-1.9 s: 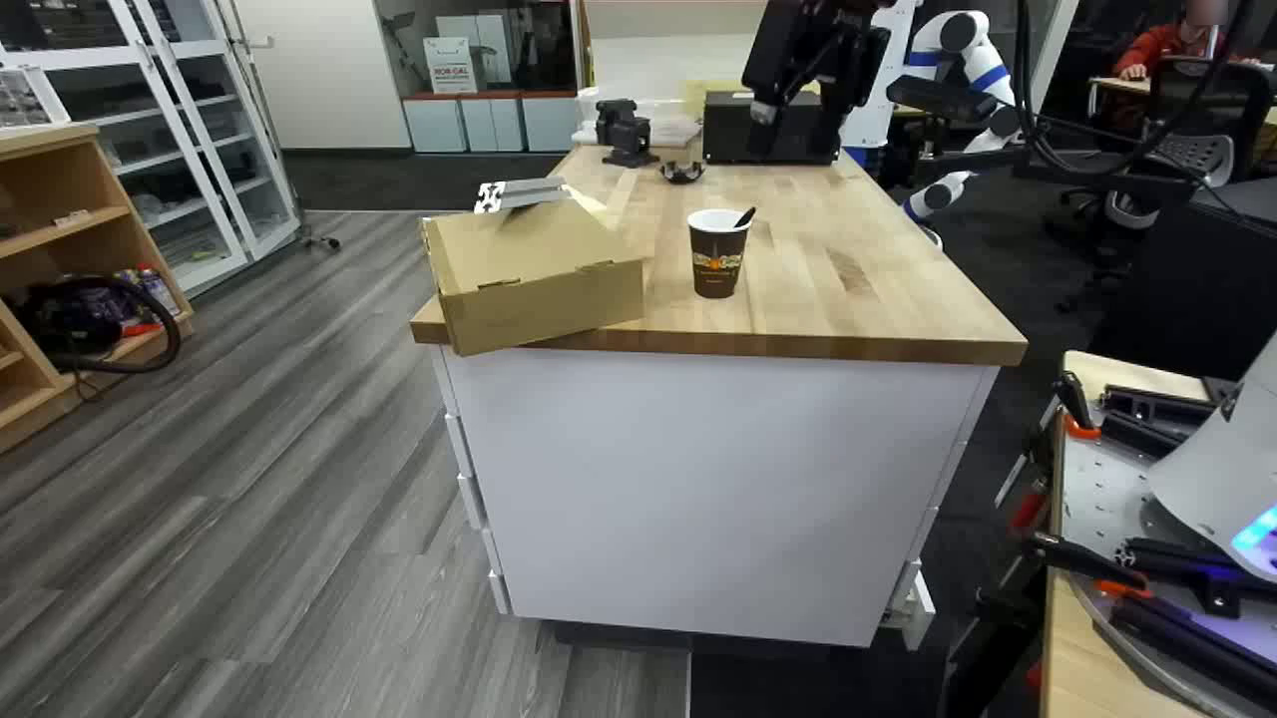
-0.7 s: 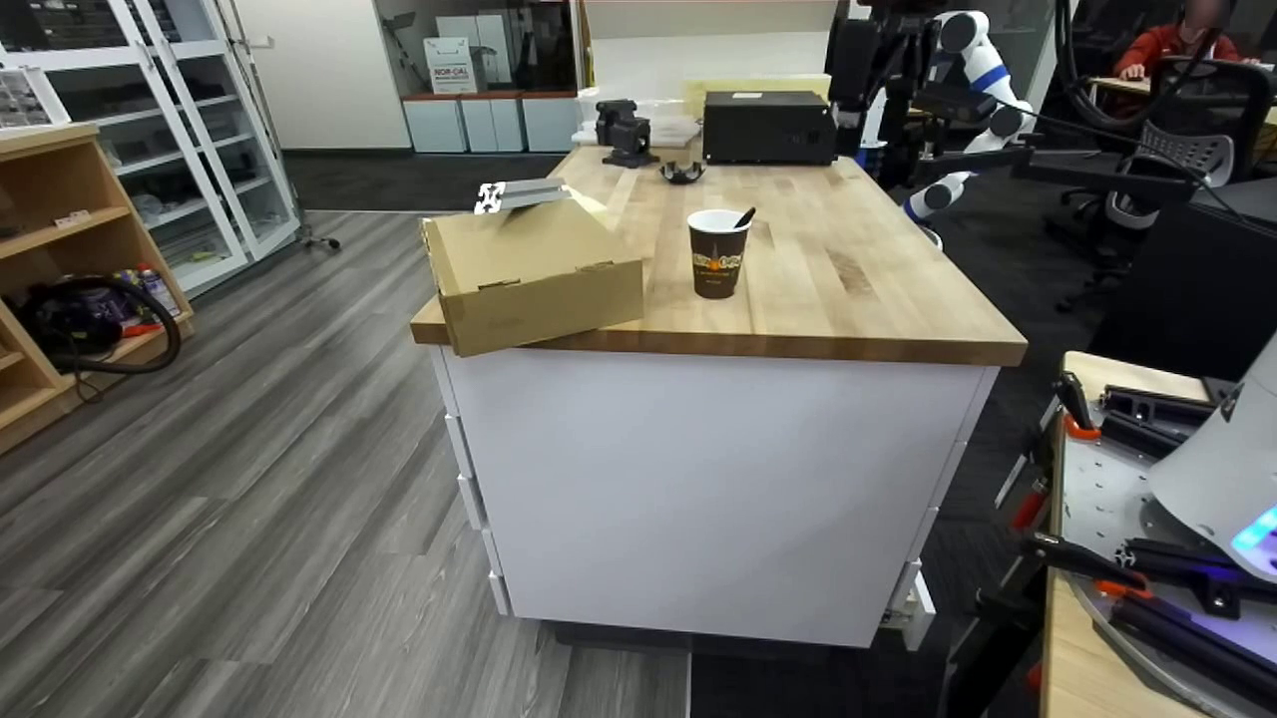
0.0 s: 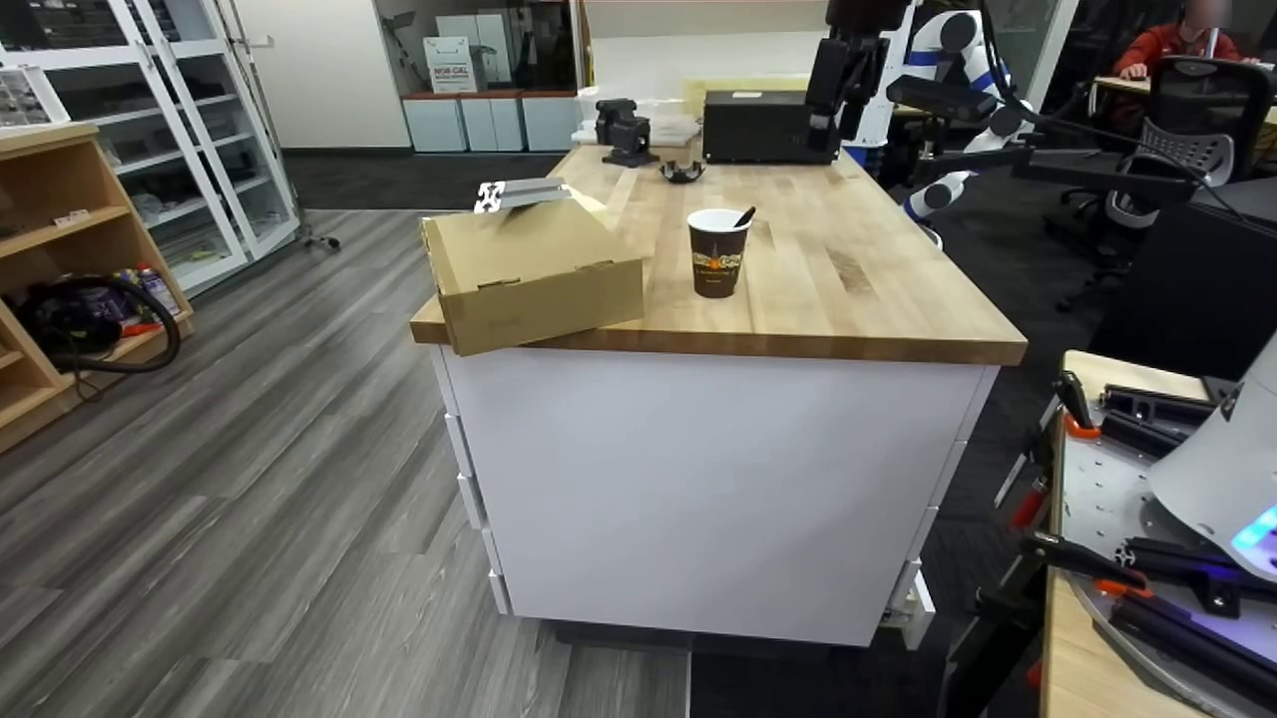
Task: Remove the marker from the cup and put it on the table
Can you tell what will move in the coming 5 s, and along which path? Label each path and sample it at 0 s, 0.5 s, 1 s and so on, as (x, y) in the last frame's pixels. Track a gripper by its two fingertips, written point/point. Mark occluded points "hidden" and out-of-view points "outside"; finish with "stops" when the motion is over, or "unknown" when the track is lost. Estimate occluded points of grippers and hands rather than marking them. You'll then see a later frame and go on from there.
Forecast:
gripper: (843, 139)/(816, 151) (795, 175)/(768, 189) (774, 205)/(748, 220) (765, 201)/(744, 218) (763, 206)/(753, 215) (763, 210)/(760, 212) (765, 208)/(757, 215) (768, 201)/(751, 217) (769, 200)/(748, 218) (763, 201)/(744, 220) (758, 214)/(746, 226)

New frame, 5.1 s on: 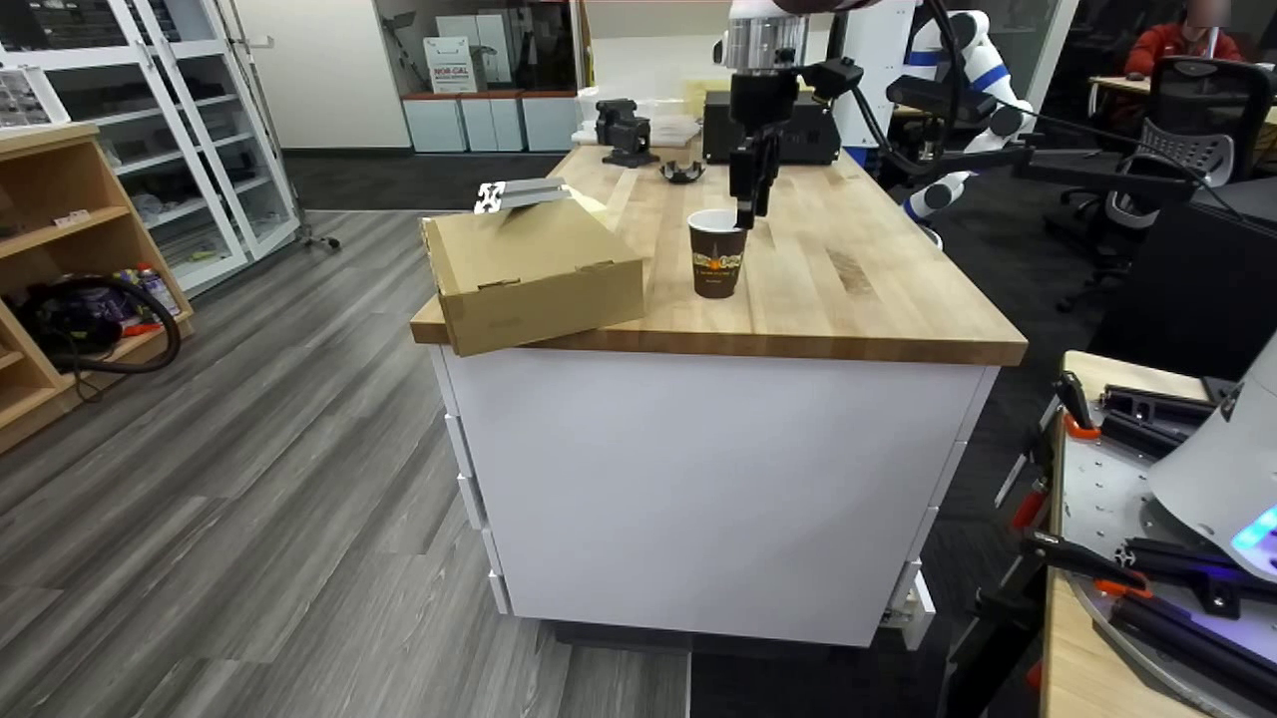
black and grey marker: (724, 239) (718, 239) (712, 239) (714, 239) (714, 239) (714, 239) (713, 239) (708, 235) (703, 228) (715, 196) (729, 160)
gripper: (758, 215)/(746, 227) (755, 221)/(746, 231) (748, 225)/(747, 226) (748, 223)/(745, 227) (749, 213)/(738, 225) (743, 213)/(733, 224) (737, 218)/(735, 220) (732, 210)/(730, 212) (725, 202)/(723, 205) (721, 180)/(719, 183) (737, 138)/(735, 142)

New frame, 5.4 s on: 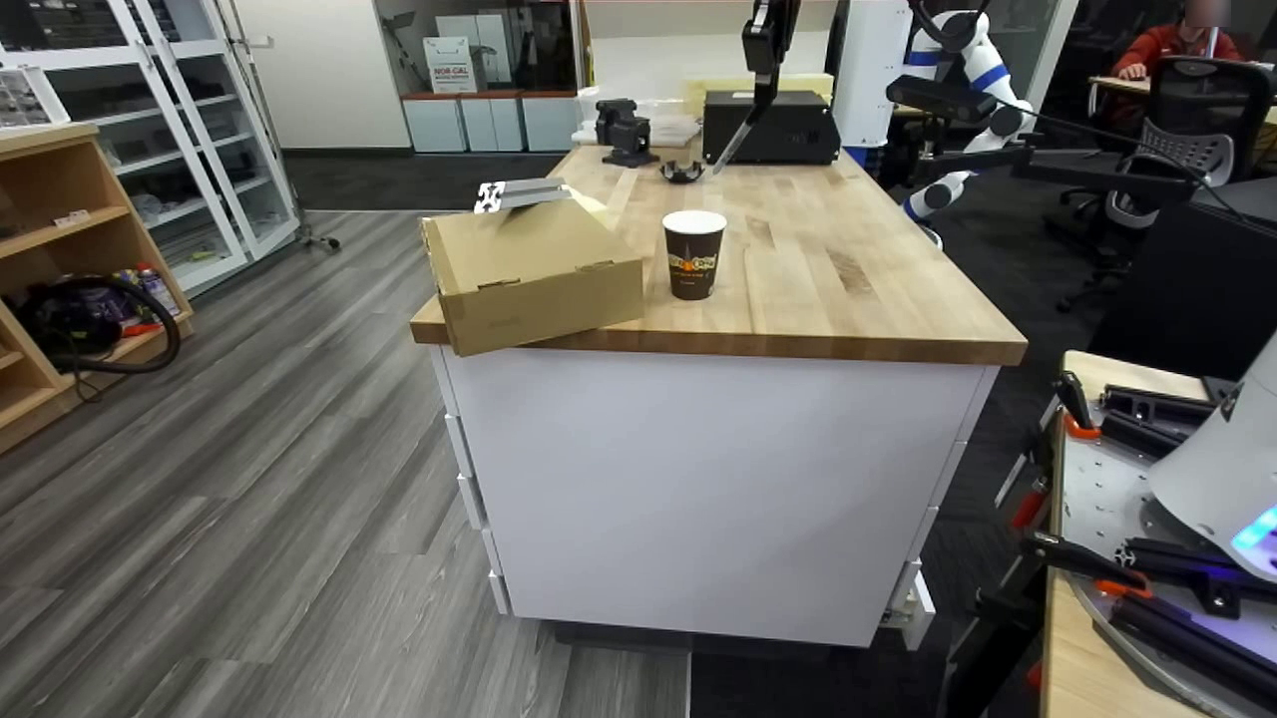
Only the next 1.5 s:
black and grey marker: (740, 132) (793, 149) (842, 174) (869, 252)
gripper: (765, 97)/(762, 101) (830, 91)/(827, 95) (862, 83)/(851, 91) (864, 74)/(840, 95)

